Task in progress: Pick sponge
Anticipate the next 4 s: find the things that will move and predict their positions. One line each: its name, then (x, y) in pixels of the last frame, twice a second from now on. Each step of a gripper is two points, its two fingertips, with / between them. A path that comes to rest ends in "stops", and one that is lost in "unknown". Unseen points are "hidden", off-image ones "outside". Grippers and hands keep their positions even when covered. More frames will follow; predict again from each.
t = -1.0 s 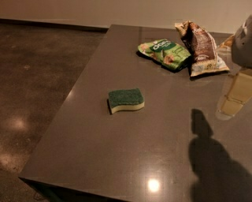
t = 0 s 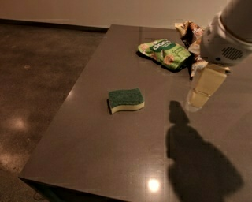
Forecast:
green and yellow sponge: (126, 101) (126, 101) (126, 101) (126, 101) (126, 101) (127, 97) (129, 94) (131, 89) (135, 78)
robot gripper: (192, 108)/(188, 55) (169, 108)/(171, 63) (152, 111)/(156, 71) (141, 116)/(145, 80) (134, 118)/(138, 86) (135, 111)/(138, 85) (135, 105)/(138, 84) (137, 97)/(140, 79) (143, 86)/(145, 68)

